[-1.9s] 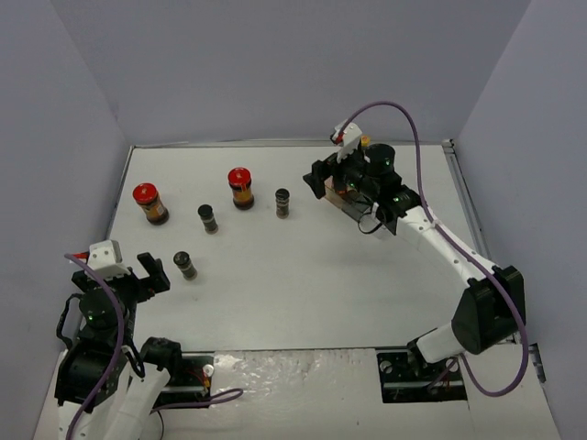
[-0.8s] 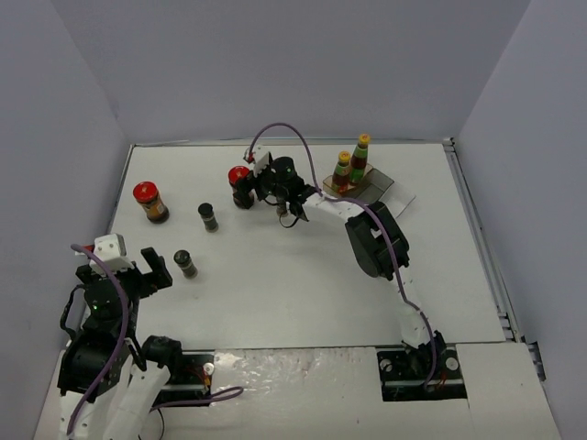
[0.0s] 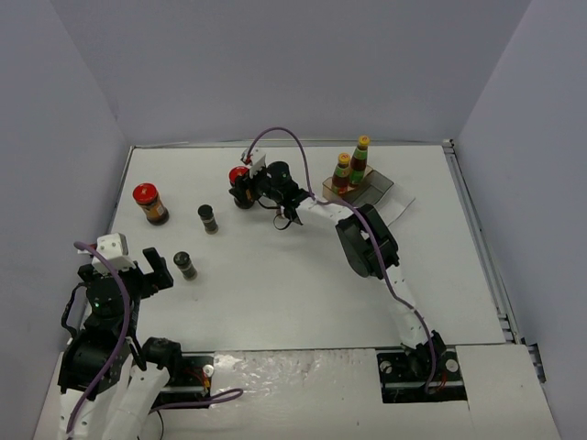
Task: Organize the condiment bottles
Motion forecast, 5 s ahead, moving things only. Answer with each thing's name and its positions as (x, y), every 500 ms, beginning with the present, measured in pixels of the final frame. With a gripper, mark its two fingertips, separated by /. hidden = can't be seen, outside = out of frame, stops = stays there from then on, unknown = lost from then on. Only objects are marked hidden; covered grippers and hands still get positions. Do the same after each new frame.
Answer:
red-lidded sauce jar: (241, 188) (249, 190) (290, 168) (368, 175) (375, 173) (375, 176) (376, 178) stops
robot's left gripper: (125, 269)/(163, 258) (125, 269)/(162, 259) (123, 270)/(161, 259) (123, 270)/(160, 260) (122, 270)/(160, 260) (124, 270)/(161, 259) (126, 269)/(164, 259) (128, 268)/(165, 259) (131, 256)/(168, 244) (136, 215)/(168, 202) (137, 215)/(166, 203)
robot's right gripper: (229, 189)/(241, 177) (233, 194)/(245, 182) (268, 163)/(285, 148) (359, 172)/(379, 167) (366, 169)/(385, 167) (366, 168)/(384, 167) (366, 170)/(384, 169) (361, 164)/(388, 162) (382, 155)/(414, 153) (367, 206)/(396, 200) (358, 224)/(384, 212)

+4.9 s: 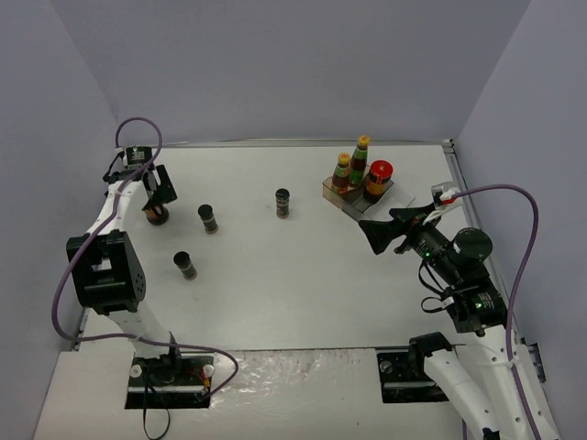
red-lidded sauce jar: (150, 203) (151, 203) (155, 203) (217, 190) (268, 211) (294, 249) (297, 247) stops
robot's left gripper: (137, 212)/(167, 200) (141, 208)/(164, 199) (146, 205)/(165, 198) (165, 173)/(187, 171) (259, 209)/(279, 216) (283, 246)/(301, 254) (286, 241)/(310, 252) (246, 209)/(281, 219) (112, 249)/(155, 241) (97, 275)/(138, 262) (108, 272)/(148, 260)
robot's right gripper: (361, 221)/(387, 210) (354, 228)/(380, 215) (354, 230)/(379, 215) (353, 233)/(378, 218) (356, 236)/(381, 221) (355, 246)/(380, 233) (354, 249)/(379, 235) (348, 243)/(373, 232) (305, 250)/(327, 232) (286, 252)/(306, 232) (282, 254)/(299, 235)

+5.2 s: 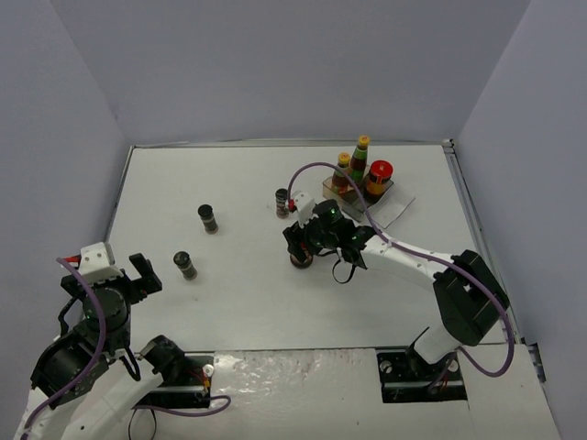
red-lidded sauce jar: (301, 247) (344, 198) (369, 186) (365, 187) (363, 191) (363, 192) hidden hidden (363, 192) stops
robot's right gripper: (290, 250)/(304, 236) (338, 193)/(358, 186) (359, 181)/(379, 180) (358, 178)/(377, 178) (353, 186)/(372, 186) (336, 170)/(367, 164) (289, 187)/(313, 171) (272, 203)/(290, 187) (280, 203)/(287, 197) (344, 177)/(354, 173) (395, 180)/(406, 180)

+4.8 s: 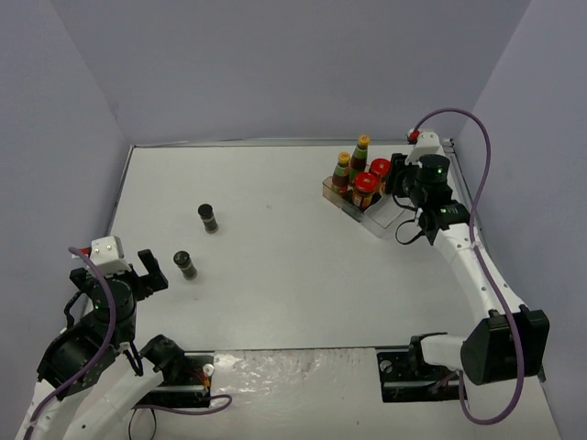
black-capped spice shaker: (185, 265) (185, 265) (185, 265) (185, 265) (185, 265) (185, 265) (185, 265) (194, 263) (272, 230) (288, 244) (292, 247)
robot's left gripper: (116, 271)/(155, 260) (116, 271)/(155, 260) (116, 271)/(155, 260) (116, 270)/(156, 260) (159, 262)/(196, 258) (175, 263)/(208, 255) (178, 266)/(205, 258) (192, 263)/(203, 260) (268, 232)/(279, 233) (292, 246)/(303, 249) (277, 236)/(308, 242)
robot's right gripper: (387, 176)/(398, 175) (395, 184)/(405, 185) (397, 188)/(407, 190) (389, 187)/(414, 191) (371, 174)/(403, 176) (354, 213)/(382, 211) (355, 220)/(382, 216) (356, 225)/(383, 220) (356, 231)/(383, 226) (358, 239)/(385, 234) (356, 237)/(383, 232)

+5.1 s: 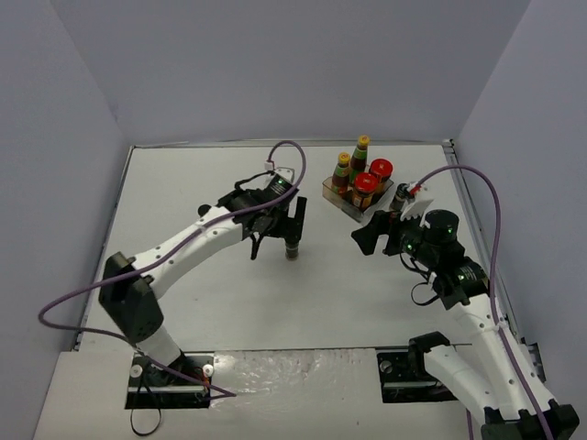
black-capped spice shaker: (292, 247) (292, 247) (292, 247) (290, 246) hidden (387, 197) (389, 201) (390, 204) hidden (390, 205) (390, 205)
robot's left gripper: (264, 228)/(297, 232) (156, 243)/(193, 235) (133, 270)/(171, 260) (130, 270)/(168, 259) (132, 269)/(170, 260) (133, 269)/(170, 260) (133, 269)/(170, 260) (133, 269)/(170, 260) (137, 268)/(175, 259) (152, 259)/(188, 253) (188, 219)/(220, 214)
robot's right gripper: (352, 235)/(380, 229) (303, 244)/(328, 228) (279, 248)/(300, 229) (285, 246)/(292, 240) (331, 205)/(342, 201) (386, 195)/(397, 196) (386, 201)/(396, 202) (381, 196)/(399, 199) (358, 178)/(389, 178) (290, 209)/(315, 192) (290, 243)/(312, 222)

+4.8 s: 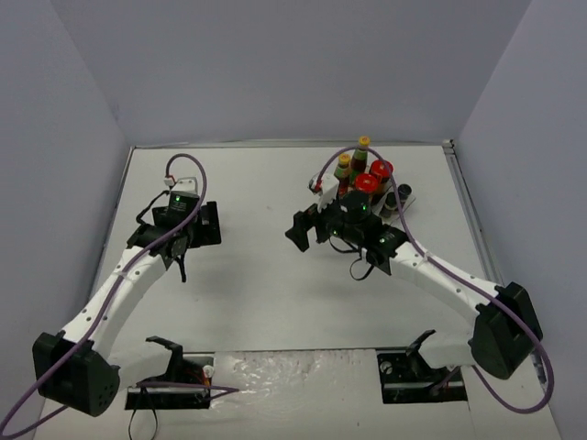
black-capped spice shaker: (208, 219) (208, 219) (211, 219) (277, 234) (305, 246) (306, 250) (306, 250) (306, 250) (324, 232) (361, 208) (379, 205)
robot's left gripper: (181, 236)/(214, 232) (195, 206)/(221, 201) (211, 218)/(221, 216) (282, 230)/(293, 233) (302, 248)/(319, 254) (287, 234)/(318, 244) (184, 223)/(219, 218) (152, 255)/(188, 249) (149, 255)/(186, 249) stops
robot's right gripper: (286, 233)/(309, 214) (304, 248)/(327, 226) (314, 257)/(338, 235) (326, 254)/(353, 235) (338, 255)/(367, 239) (336, 253)/(365, 237) (312, 242)/(341, 227) (293, 251)/(316, 237) (300, 244)/(310, 239) (368, 198)/(380, 199) (376, 201)/(387, 203)

